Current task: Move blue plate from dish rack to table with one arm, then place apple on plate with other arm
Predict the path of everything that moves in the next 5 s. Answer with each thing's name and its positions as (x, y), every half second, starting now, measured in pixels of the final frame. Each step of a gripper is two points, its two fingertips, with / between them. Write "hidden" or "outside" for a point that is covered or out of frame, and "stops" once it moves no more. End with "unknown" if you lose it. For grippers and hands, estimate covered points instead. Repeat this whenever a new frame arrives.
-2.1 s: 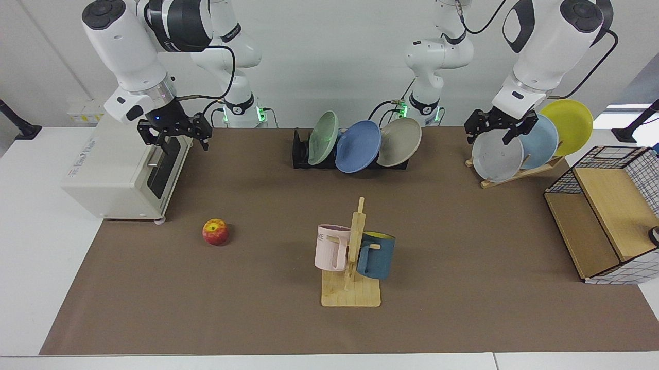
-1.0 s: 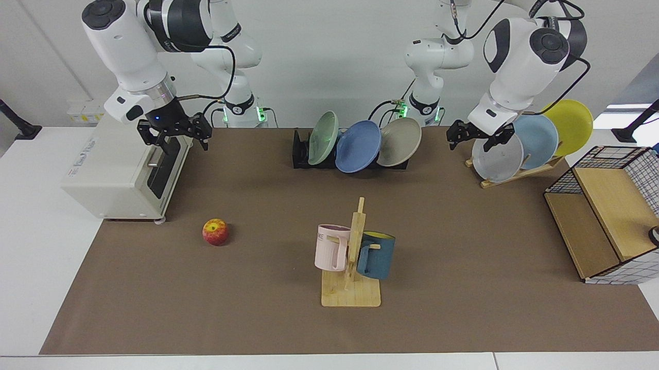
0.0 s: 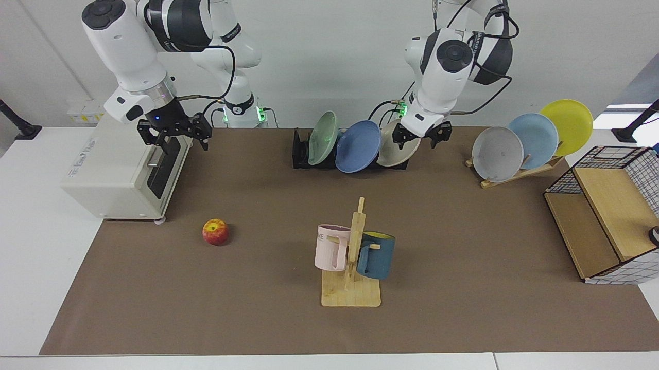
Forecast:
blue plate: (358, 146) (358, 146) (358, 146) (358, 147) (361, 145) (371, 143) (383, 155) (392, 175) (388, 181) (357, 204) (352, 206)
robot's left gripper: (401, 148)/(430, 147) (375, 138)/(403, 136) (368, 135)/(395, 132) (371, 138)/(386, 136) (382, 134)/(384, 134) (396, 131)/(399, 130) (404, 141)/(407, 141) (420, 169)/(422, 169) (406, 187)/(408, 187) (382, 202)/(385, 202) (373, 200)/(384, 201)

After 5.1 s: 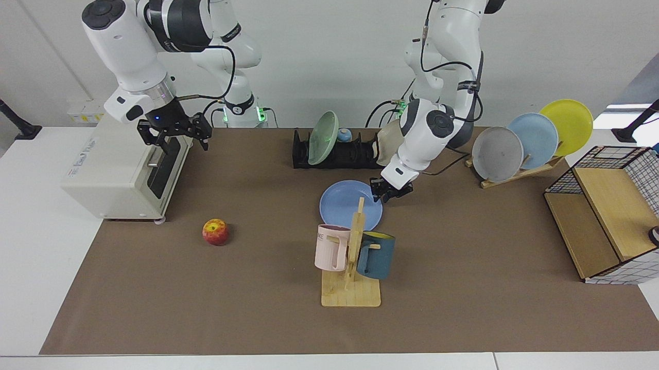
red apple: (215, 232) (215, 232) (215, 232) (215, 232) (215, 232) (215, 232) (215, 233) (217, 233) (283, 201) (332, 182) (348, 185)
robot's left gripper: (371, 199)/(384, 200) (374, 195)/(401, 199) (409, 186)/(440, 186) (431, 149)/(467, 146) (452, 142)/(487, 139) (473, 134)/(508, 132) (488, 138)/(524, 137) (484, 137)/(520, 137) (486, 140)/(521, 140) (484, 147)/(519, 147) (482, 147)/(517, 149)
robot's right gripper: (172, 154)/(206, 150) (172, 154)/(206, 150) (170, 158)/(205, 153) (191, 217)/(224, 212) (200, 241)/(231, 235) (200, 240)/(230, 234) (205, 240)/(228, 235) (213, 236)/(236, 231) (275, 205)/(298, 203) (327, 180)/(349, 179) (339, 191)/(360, 190)

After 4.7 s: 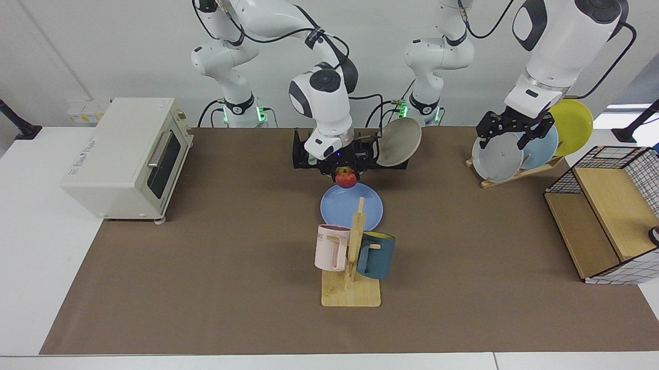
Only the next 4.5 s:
red apple: (346, 177) (349, 189) (350, 194) stops
robot's right gripper: (337, 182)/(358, 180) (340, 193)/(361, 191) (341, 199)/(361, 198) (341, 202)/(362, 200) (333, 204)/(360, 203) (272, 194)/(304, 192) (204, 164)/(238, 160) (181, 155)/(217, 154) (180, 155)/(216, 154) (170, 156)/(205, 156)

